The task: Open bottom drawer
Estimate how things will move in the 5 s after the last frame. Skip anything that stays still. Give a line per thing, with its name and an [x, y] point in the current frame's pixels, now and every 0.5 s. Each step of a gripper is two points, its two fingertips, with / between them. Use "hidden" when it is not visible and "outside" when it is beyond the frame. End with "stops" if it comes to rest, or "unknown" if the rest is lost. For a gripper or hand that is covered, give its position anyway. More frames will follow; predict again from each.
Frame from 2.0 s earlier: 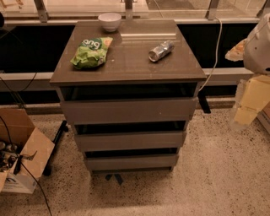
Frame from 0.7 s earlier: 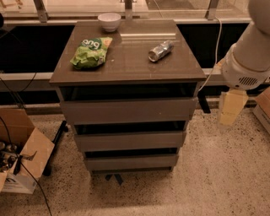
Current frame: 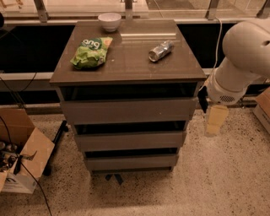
robot gripper with yellow fingers: [210, 135]/[207, 124] [208, 136]/[205, 125] [197, 146]/[194, 134] [183, 160]/[181, 148] [176, 169]/[175, 157] [174, 174]/[174, 161] [175, 175]/[174, 162] [169, 176]/[169, 162] [166, 176]/[166, 161] [164, 176]/[165, 161] [166, 177]/[166, 161]

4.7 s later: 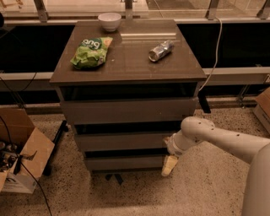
robot gripper with yellow fingers: [164, 175]/[164, 160] [168, 178]/[167, 161] [172, 180]/[170, 162] [171, 179]/[170, 161] [170, 179]/[169, 160] [168, 179]/[168, 160] [163, 181]/[165, 160] [162, 180]/[165, 160] [162, 178]/[165, 160] [164, 169]/[165, 163] [165, 167]/[166, 163]

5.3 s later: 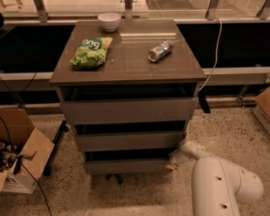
robot gripper with yellow fingers: [165, 167]/[166, 164] [165, 167]/[166, 164] [165, 167]/[166, 164] [163, 175]/[164, 165] [161, 182]/[162, 165] [159, 185]/[160, 166] [157, 181]/[159, 167] [157, 176]/[158, 169] [157, 175]/[158, 169] stops

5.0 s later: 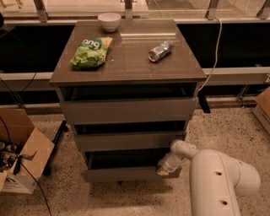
grey wooden drawer: [132, 168] [132, 170] [132, 171] [132, 171] [132, 170] [132, 170] [132, 170] [132, 174] [132, 178] stops
robot gripper with yellow fingers: [157, 173]/[158, 170] [158, 177]/[159, 174] [159, 181]/[159, 176] [158, 184]/[159, 176] [158, 187]/[159, 177] [161, 198]/[161, 178] [161, 197]/[162, 179] [162, 192]/[162, 185] [165, 196]/[165, 192] stops

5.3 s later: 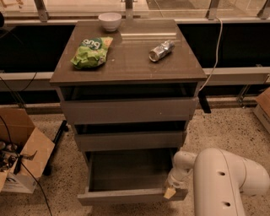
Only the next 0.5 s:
robot gripper with yellow fingers: [166, 197]/[166, 193] [168, 211]/[169, 196]

